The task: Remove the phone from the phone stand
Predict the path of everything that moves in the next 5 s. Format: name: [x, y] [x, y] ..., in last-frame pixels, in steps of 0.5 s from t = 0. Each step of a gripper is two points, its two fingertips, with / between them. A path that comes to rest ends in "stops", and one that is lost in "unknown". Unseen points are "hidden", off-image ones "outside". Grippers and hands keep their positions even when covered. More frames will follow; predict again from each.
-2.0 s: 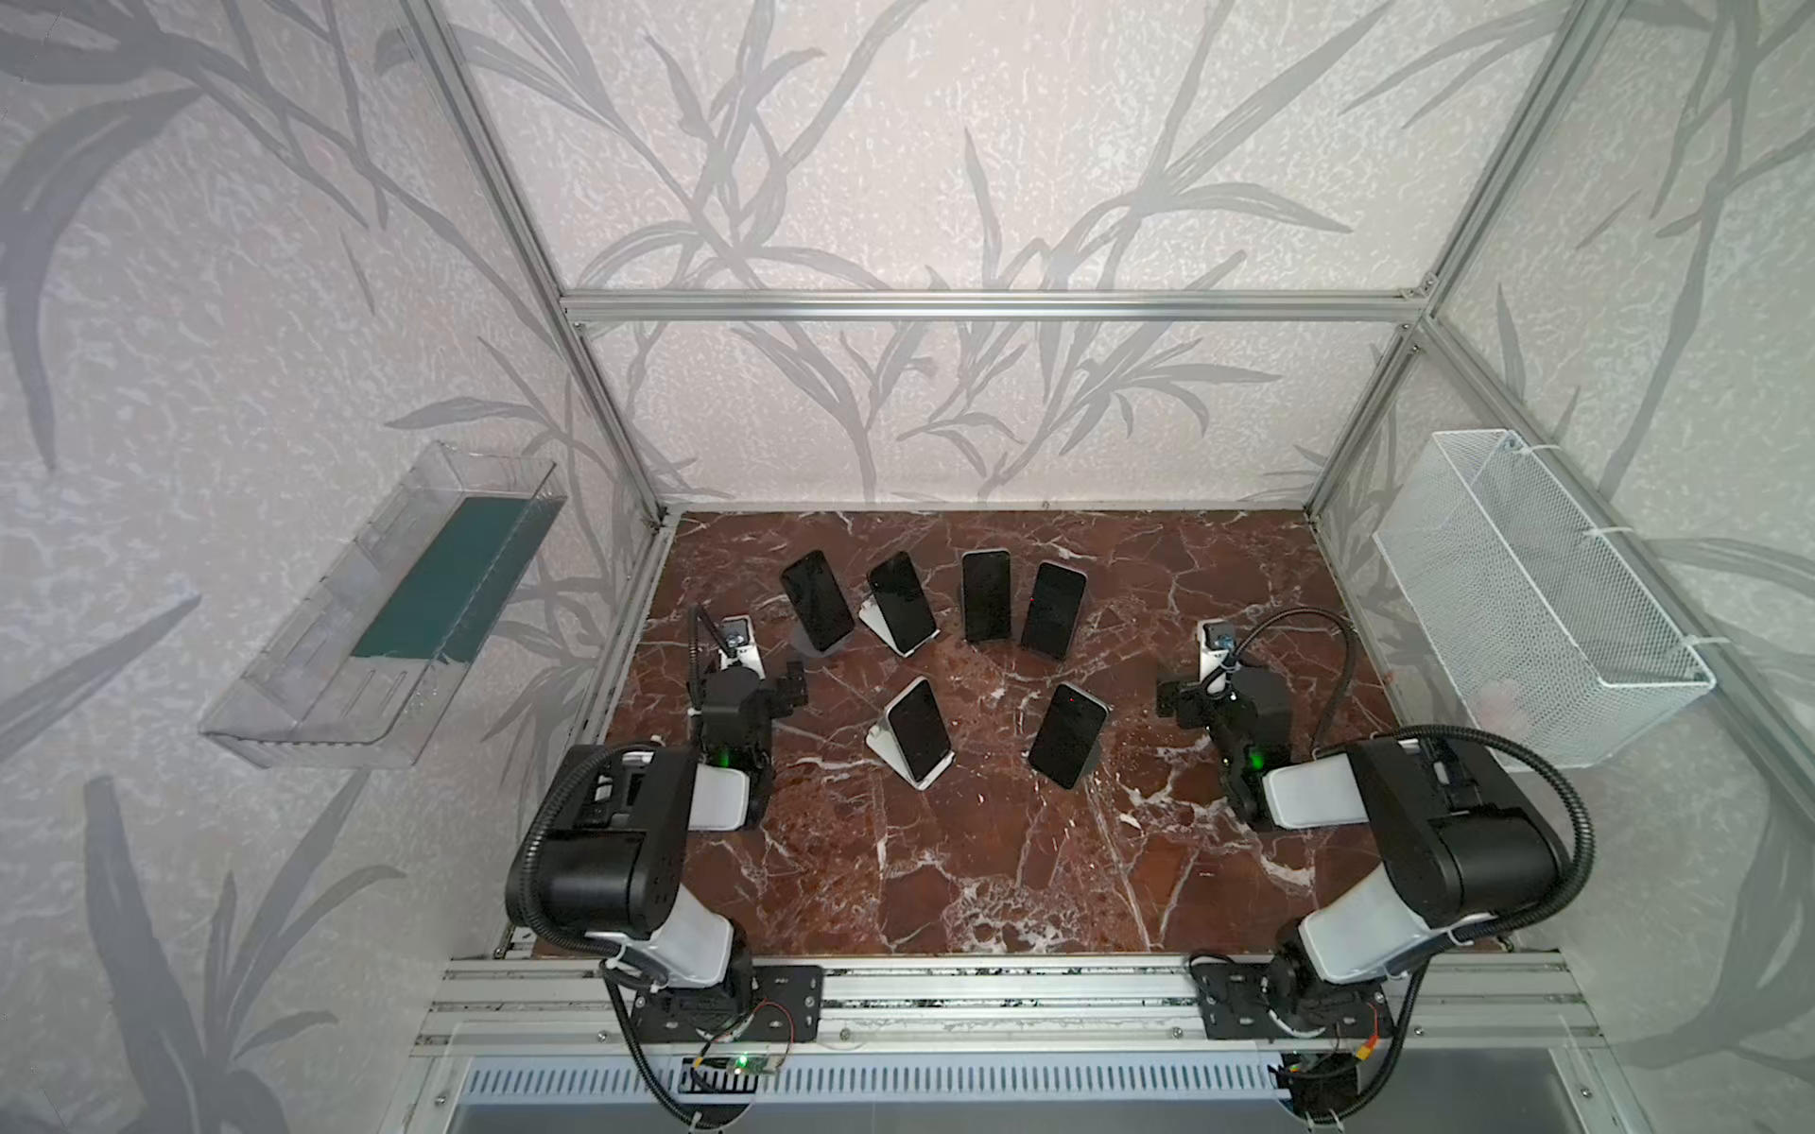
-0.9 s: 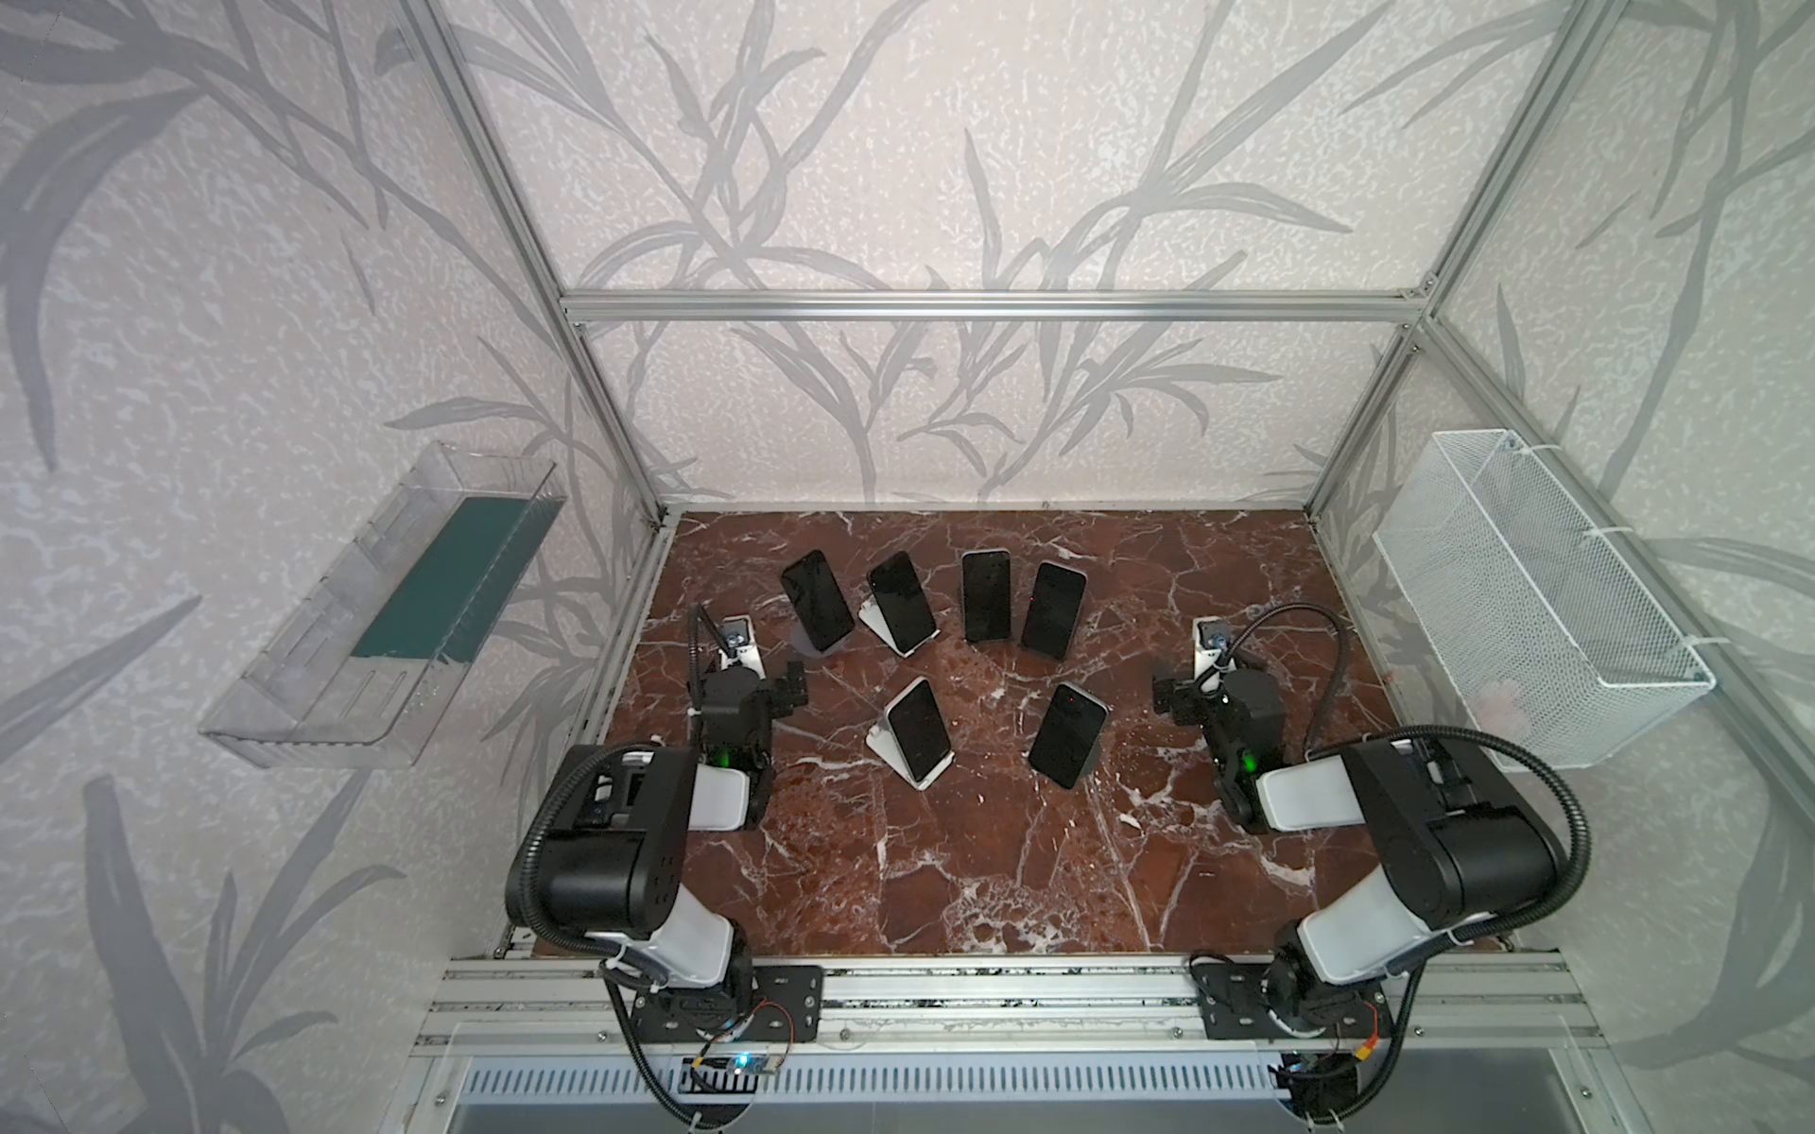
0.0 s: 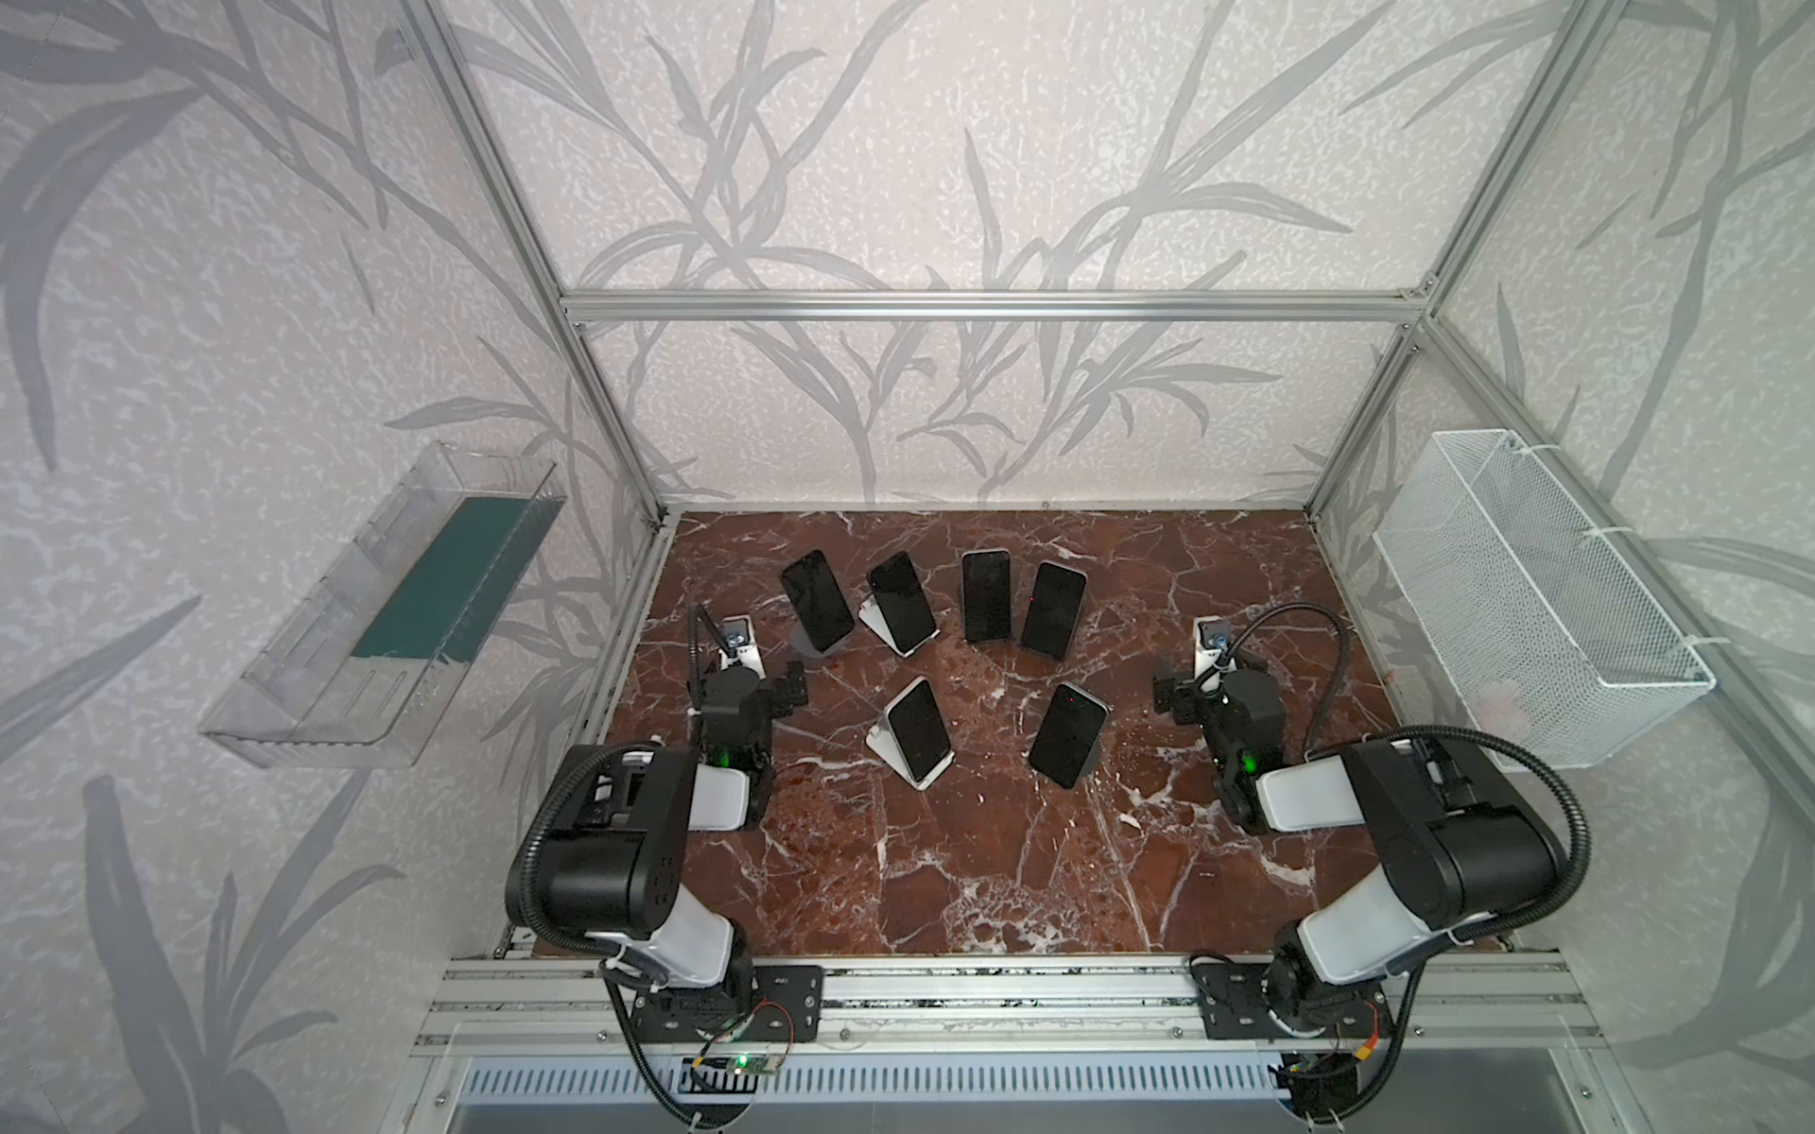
robot's left gripper: [716, 660]/[786, 651] [716, 660]/[786, 651] [716, 660]/[786, 651] [716, 660]/[786, 651] [716, 660]/[786, 651] [717, 660]/[787, 652] [708, 647]/[781, 638] [691, 530]/[761, 500] [693, 567]/[728, 516] [693, 572]/[729, 528] [756, 567]/[792, 532]
robot's right gripper: [1160, 658]/[1229, 649] [1160, 658]/[1229, 649] [1160, 658]/[1229, 649] [1160, 658]/[1229, 649] [1160, 658]/[1229, 649] [1164, 657]/[1234, 650] [1172, 657]/[1243, 653] [1202, 587]/[1282, 590] [1218, 576]/[1280, 589] [1205, 619]/[1264, 631] [1137, 656]/[1203, 644]

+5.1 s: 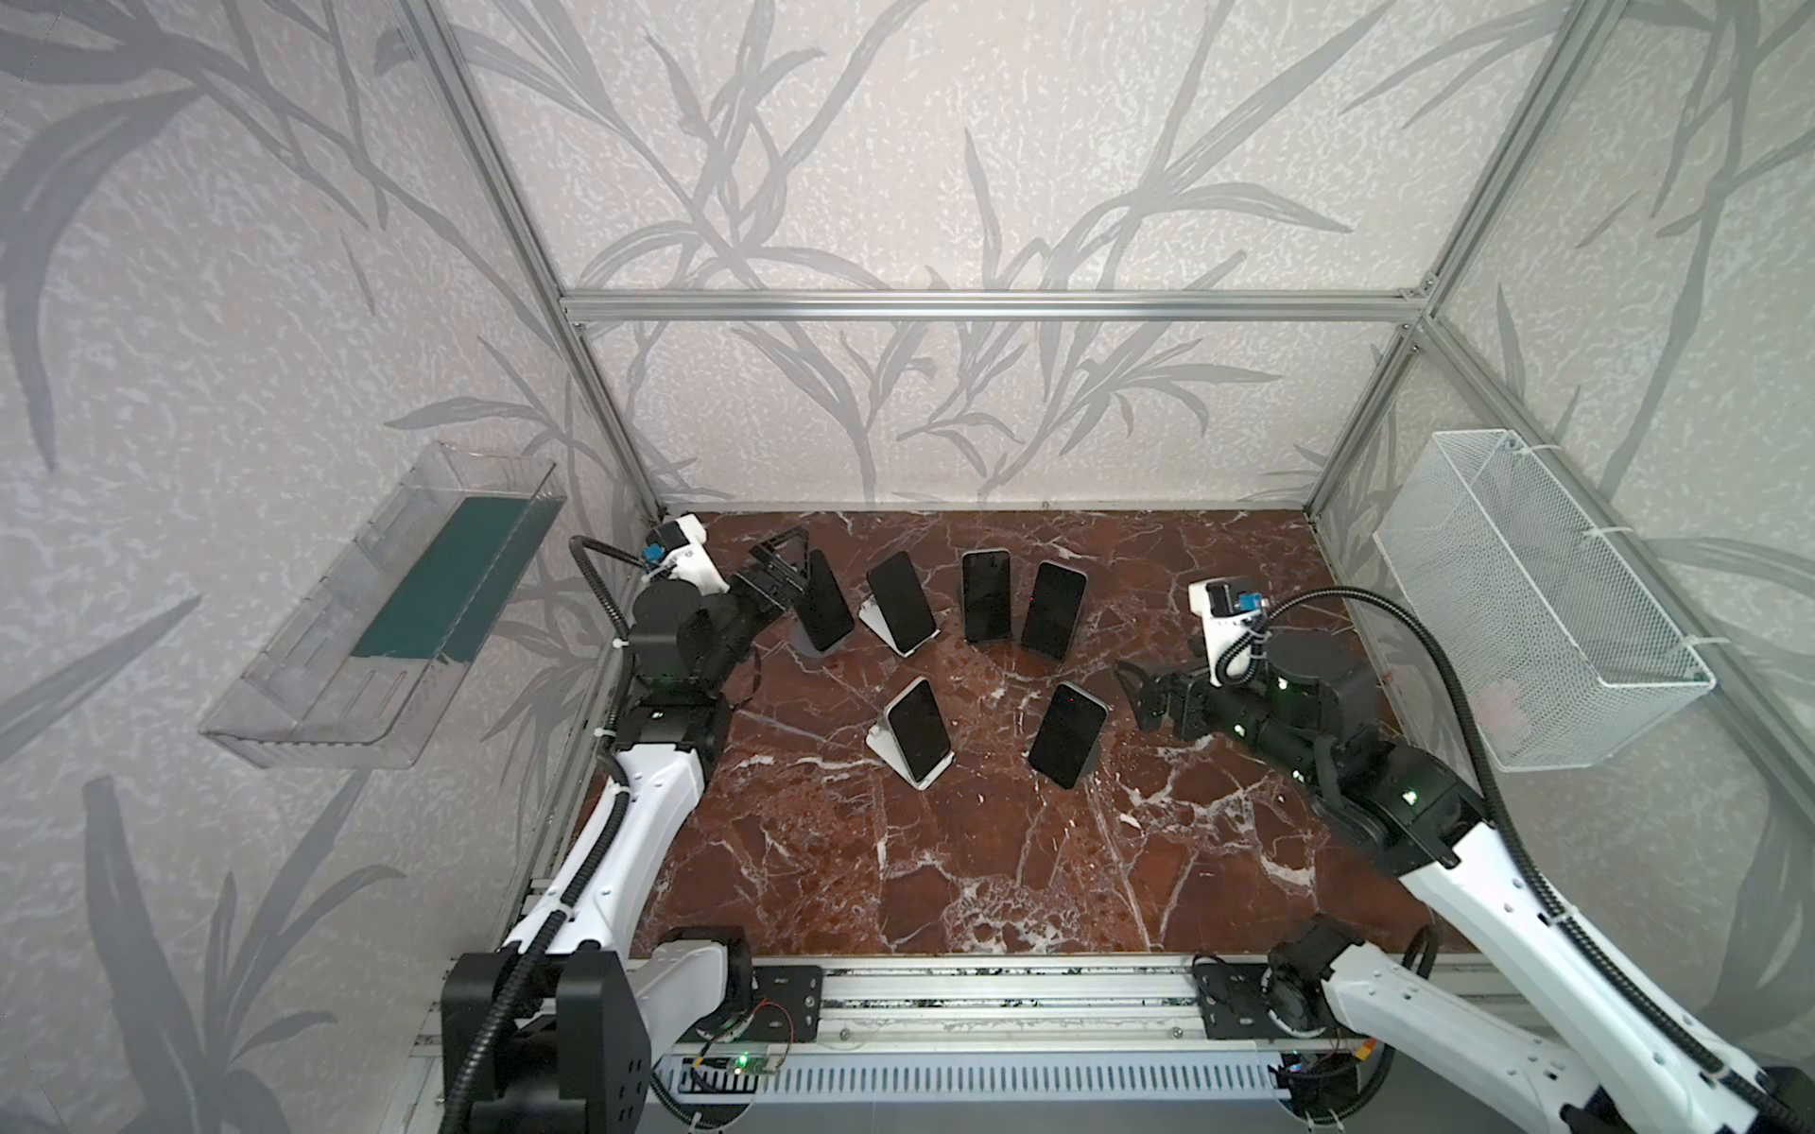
robot's left gripper: [768, 563]/[804, 530] [804, 547]/[835, 522] [832, 567]/[857, 532] [842, 578]/[871, 540] [846, 581]/[876, 543] [847, 581]/[876, 544] [852, 576]/[878, 538] stops
robot's right gripper: [1115, 663]/[1185, 641] [983, 707]/[1042, 659] [930, 691]/[989, 651] [889, 729]/[942, 675] [879, 721]/[933, 668] [873, 716]/[929, 667] [871, 713]/[927, 669] [876, 715]/[928, 674] stops

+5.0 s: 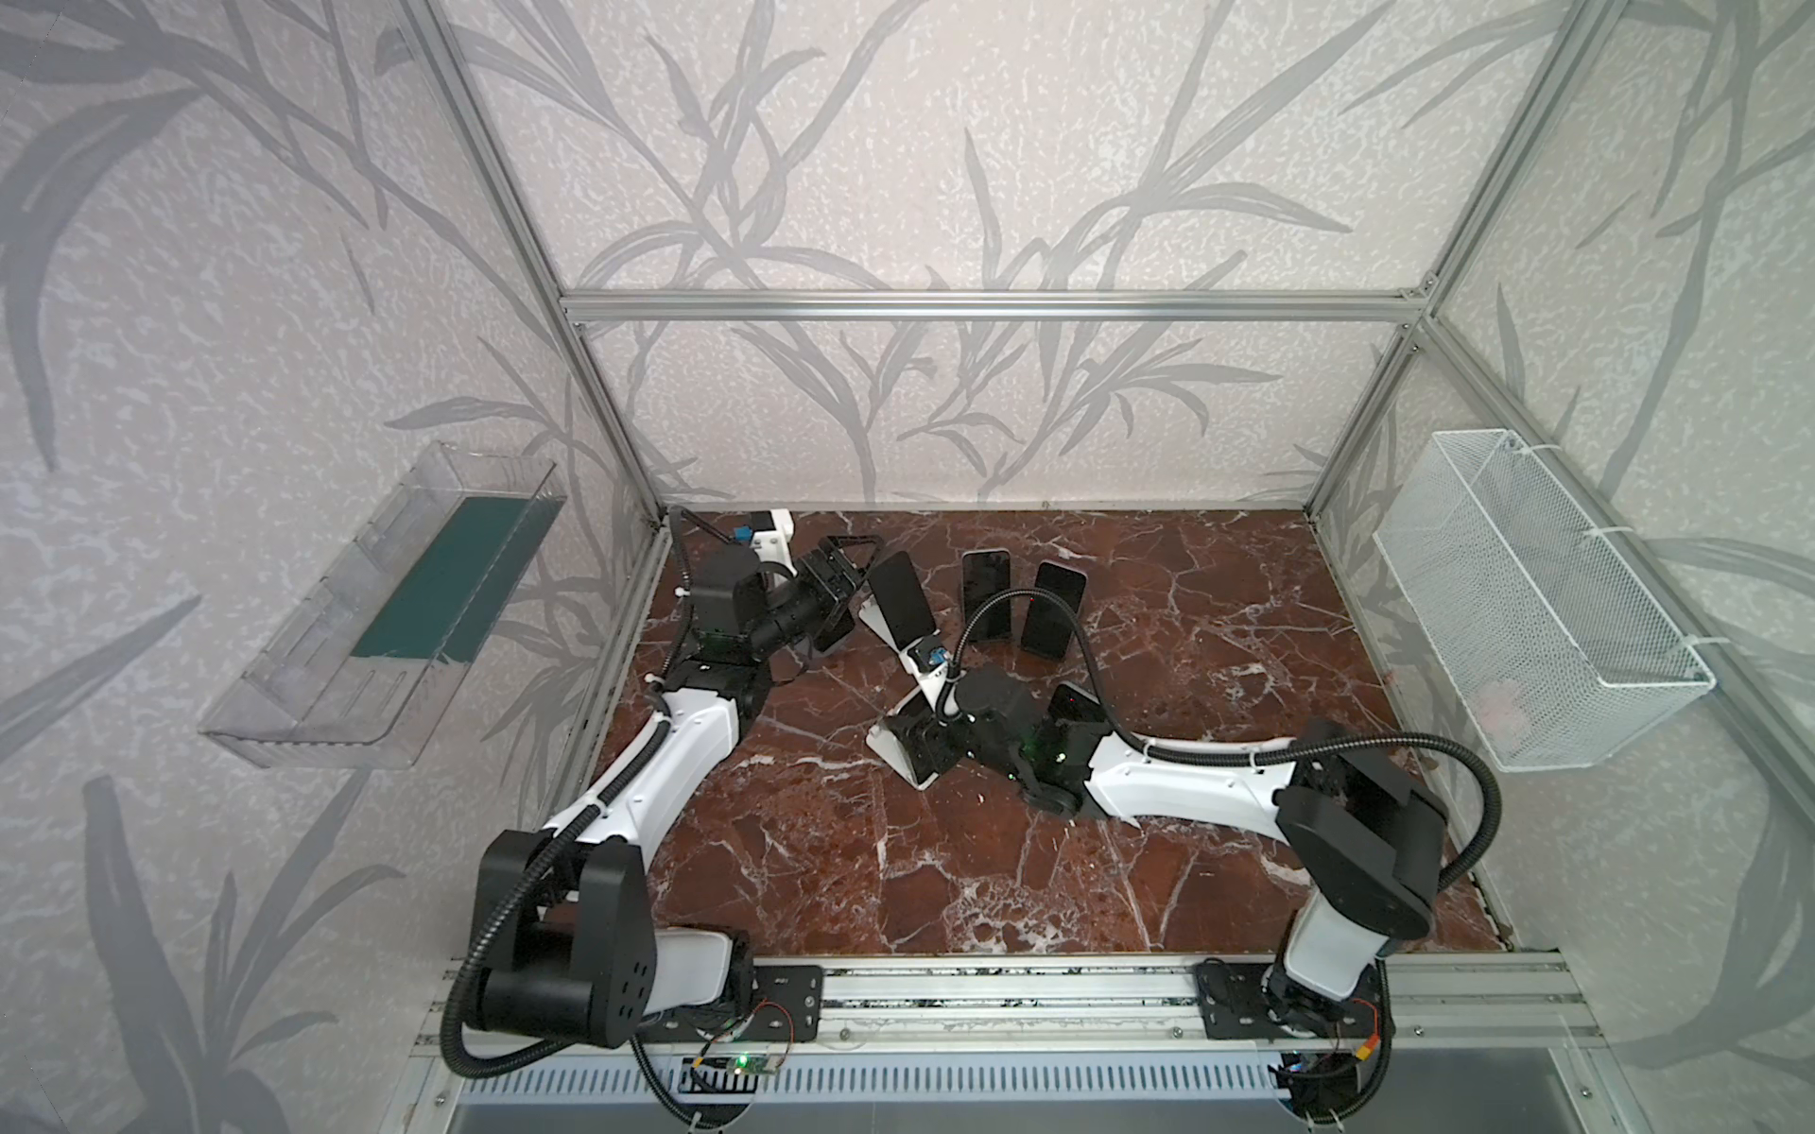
black phone with white rim: [925, 726] [935, 720] [952, 710] [1004, 675] [1113, 604] [1174, 599] [1183, 616] [1180, 614] [1170, 621] stops
robot's left gripper: [863, 576]/[885, 542] [867, 577]/[890, 544] [883, 582]/[906, 550] [905, 587]/[931, 560] [911, 573]/[935, 550] [905, 568]/[931, 547] [906, 573]/[933, 552] [904, 575]/[933, 555] stops
robot's right gripper: [887, 719]/[927, 684] [891, 712]/[932, 675] [911, 700]/[954, 661] [955, 667]/[1003, 627] [1079, 568]/[1138, 543] [1162, 559]/[1222, 549] [1155, 589]/[1208, 582] [1152, 579]/[1201, 575] [1137, 581]/[1184, 576] [1138, 583]/[1183, 581] [1137, 599]/[1181, 597]

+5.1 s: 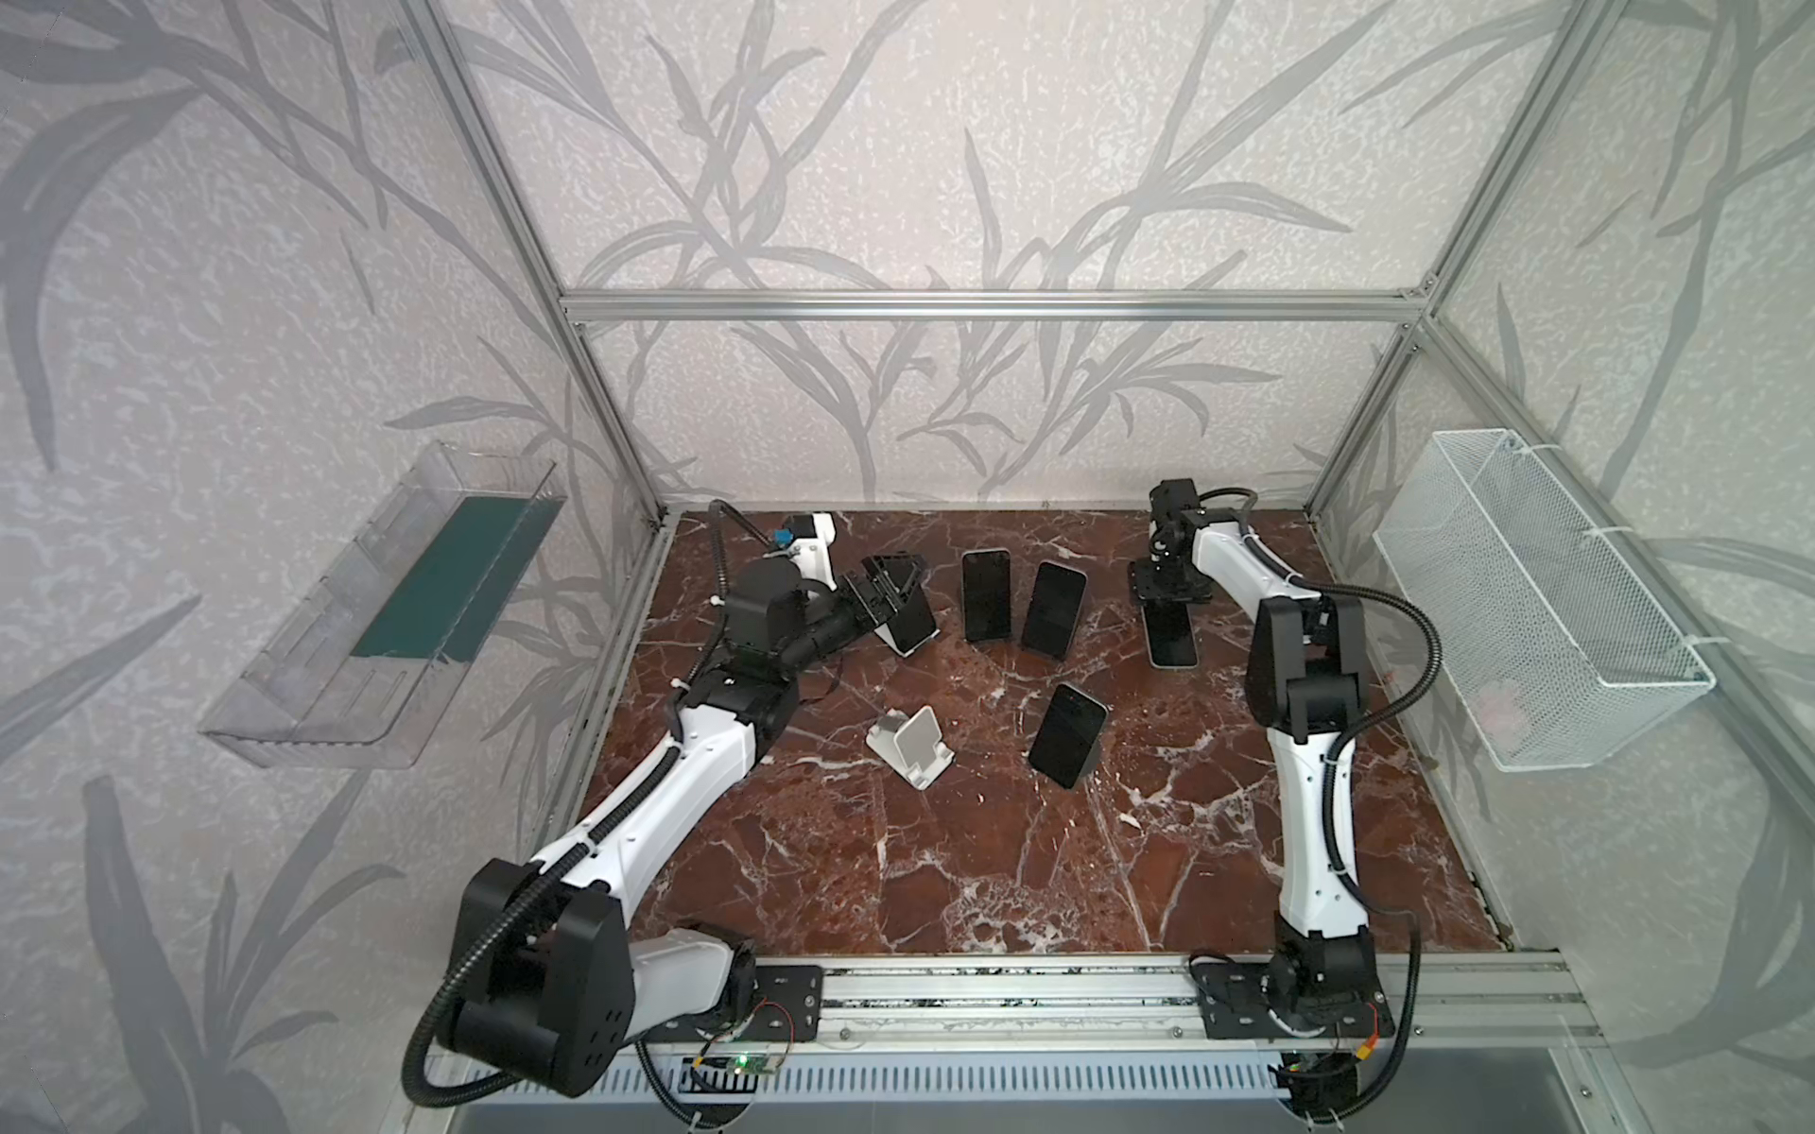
robot's left gripper: [893, 585]/[926, 563] [892, 589]/[926, 566] [893, 595]/[929, 574] [893, 595]/[929, 574] [894, 595]/[930, 575] [913, 590]/[958, 582] [935, 595]/[986, 602] [929, 599]/[984, 608] [985, 704]/[1046, 744] [1019, 733]/[1080, 774] [1038, 711]/[1102, 750]
robot's right gripper: [1138, 599]/[1182, 597] [1135, 597]/[1179, 595] [1136, 596]/[1180, 593] [1133, 596]/[1181, 593] [1132, 587]/[1186, 584] [1156, 571]/[1217, 579] [1142, 660]/[1203, 672] [1163, 688]/[1227, 701] [1168, 694]/[1238, 705] [1174, 698]/[1245, 709] [1186, 694]/[1249, 713]

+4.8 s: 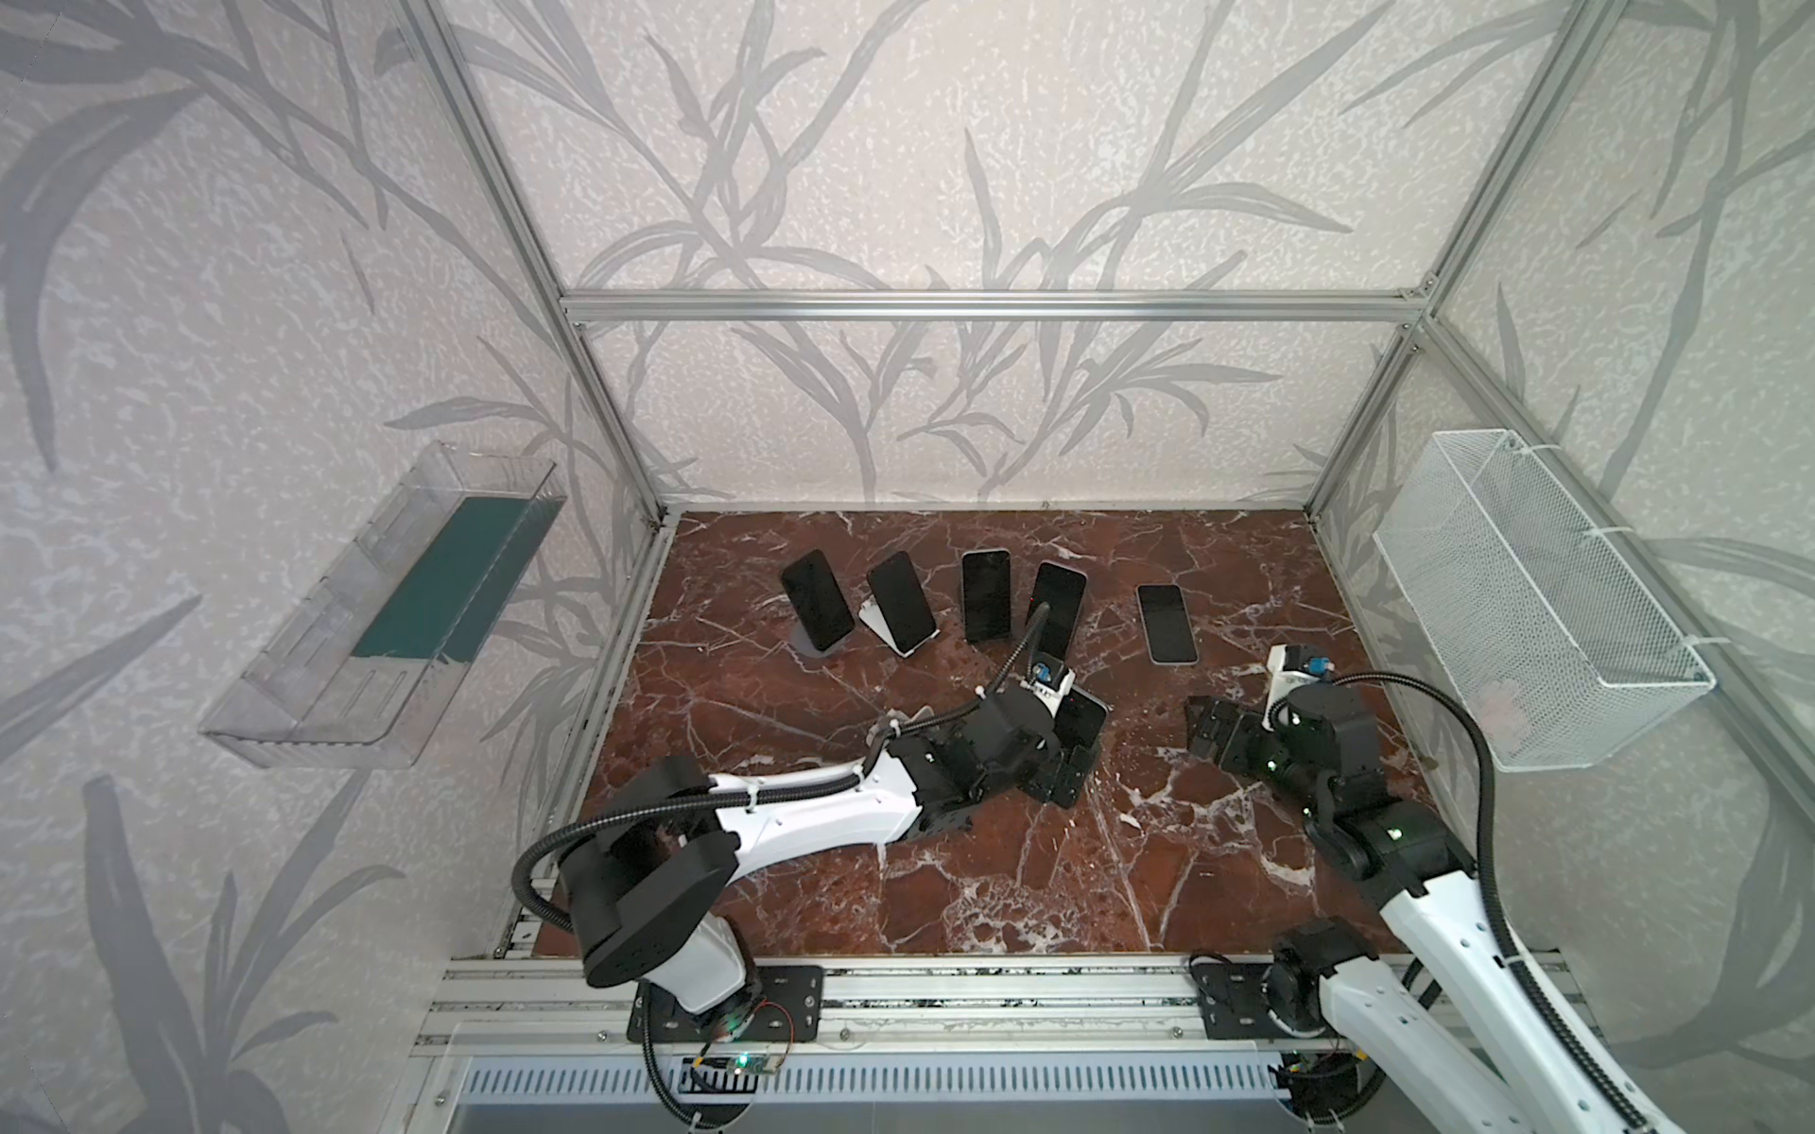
black phone: [1066, 734] [1066, 734] [1066, 734] [1066, 734] [1065, 735] [1060, 737] [1068, 741] [1135, 760] [1202, 780] [1194, 757] [1189, 747]
robot's left gripper: [1029, 719]/[1094, 758] [1048, 702]/[1112, 743] [1056, 694]/[1117, 734] [1066, 692]/[1118, 726] [1066, 695]/[1110, 725] [1057, 699]/[1100, 730] [1058, 687]/[1104, 720] [1146, 676]/[1205, 706] [1180, 721]/[1240, 734] [1174, 717]/[1229, 717] [1161, 703]/[1213, 699]
robot's right gripper: [1187, 702]/[1254, 721] [1182, 695]/[1242, 712] [1178, 698]/[1238, 712] [1176, 698]/[1235, 712] [1175, 700]/[1235, 713] [1170, 701]/[1229, 714] [1175, 681]/[1233, 694] [1267, 538]/[1333, 561] [1314, 542]/[1390, 570] [1294, 558]/[1366, 581] [1275, 565]/[1341, 578]

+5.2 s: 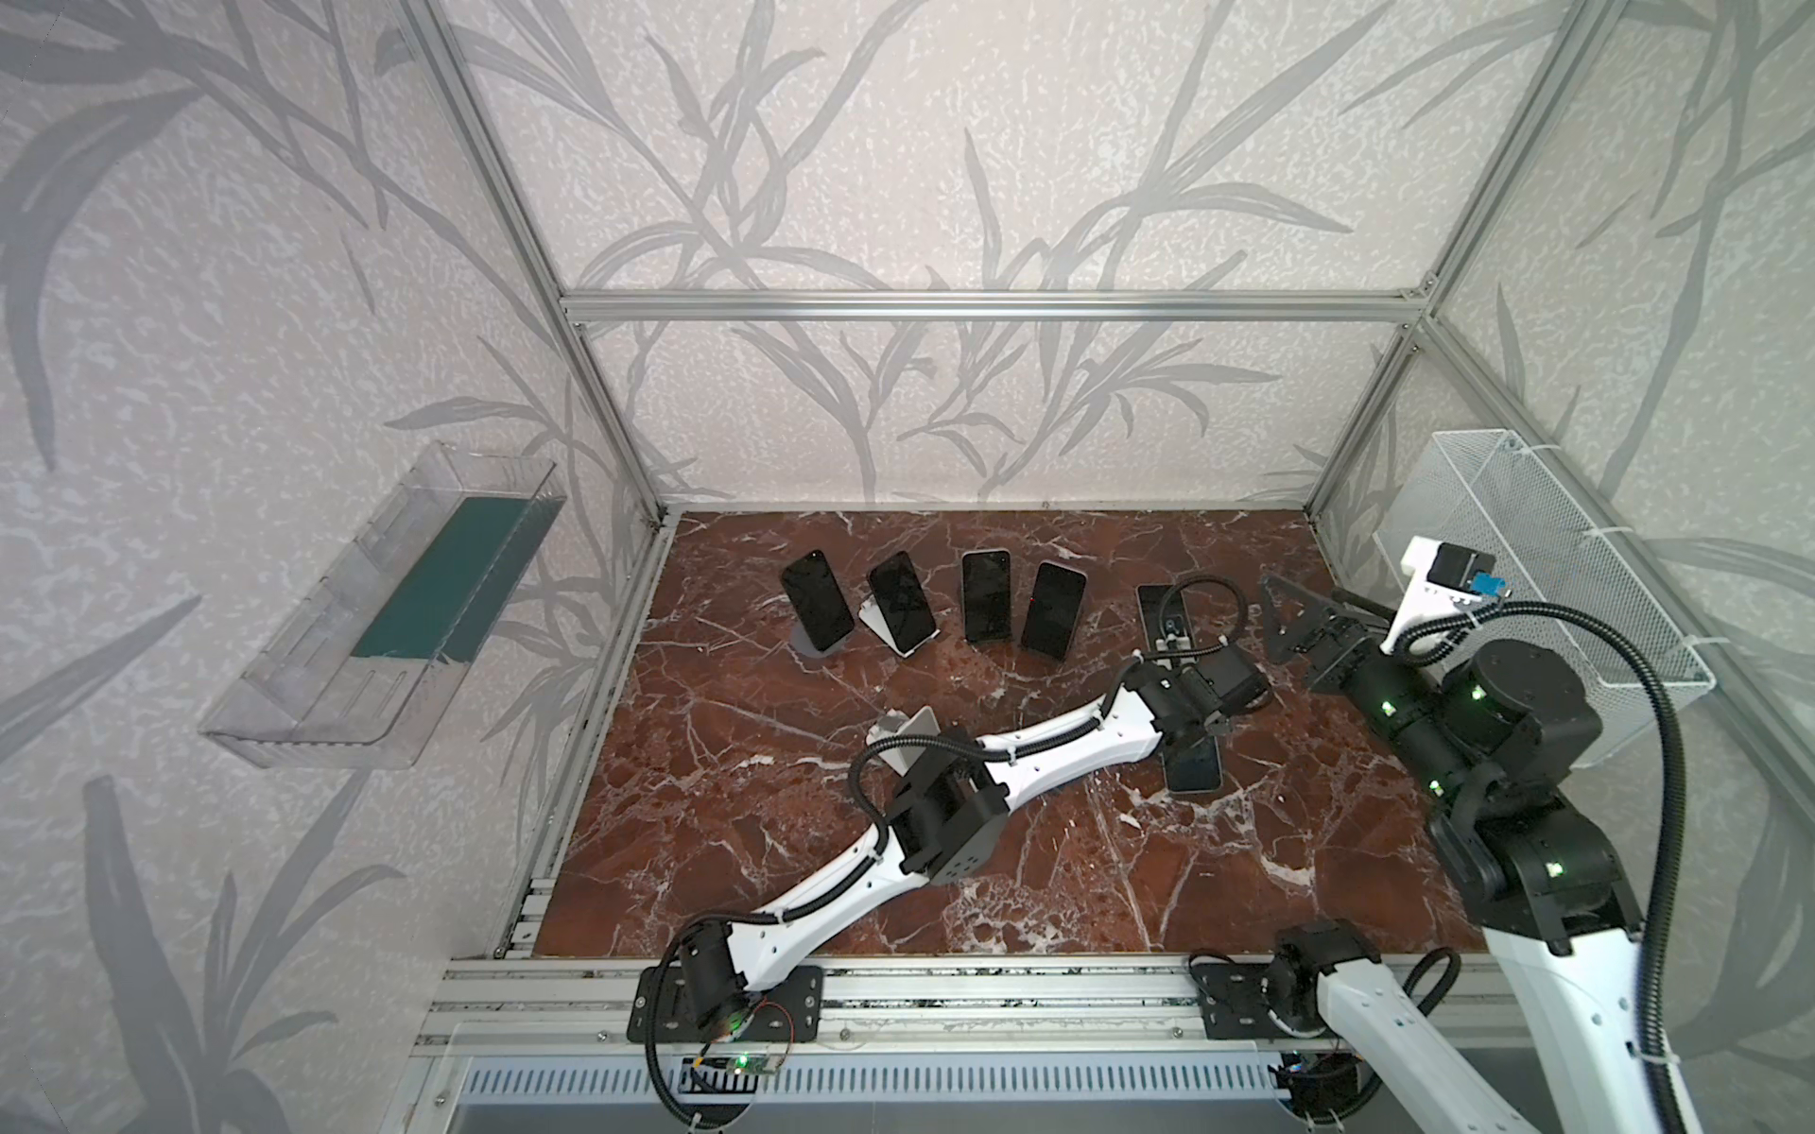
black phone: [1188, 746] [1180, 752] [1174, 757] [1174, 756] [1174, 754] [1174, 754] [1174, 753] [1174, 751] [1174, 751] [1161, 747] [1149, 743]
robot's left gripper: [1162, 706]/[1213, 704] [1146, 723]/[1197, 722] [1145, 720]/[1195, 721] [1150, 718]/[1200, 719] [1154, 716]/[1204, 720] [1154, 716]/[1214, 724] [1145, 713]/[1207, 724] [1049, 524]/[1122, 532] [824, 570]/[906, 569] [824, 595]/[902, 594] [824, 594]/[899, 590]
robot's right gripper: [1258, 576]/[1323, 590] [1247, 587]/[1308, 598] [1245, 598]/[1308, 608] [1260, 617]/[1331, 624] [1284, 619]/[1363, 625] [1281, 622]/[1362, 629] [1289, 622]/[1372, 637] [1221, 667]/[1299, 691] [1155, 734]/[1225, 749] [1145, 738]/[1196, 747] [1135, 721]/[1195, 721]

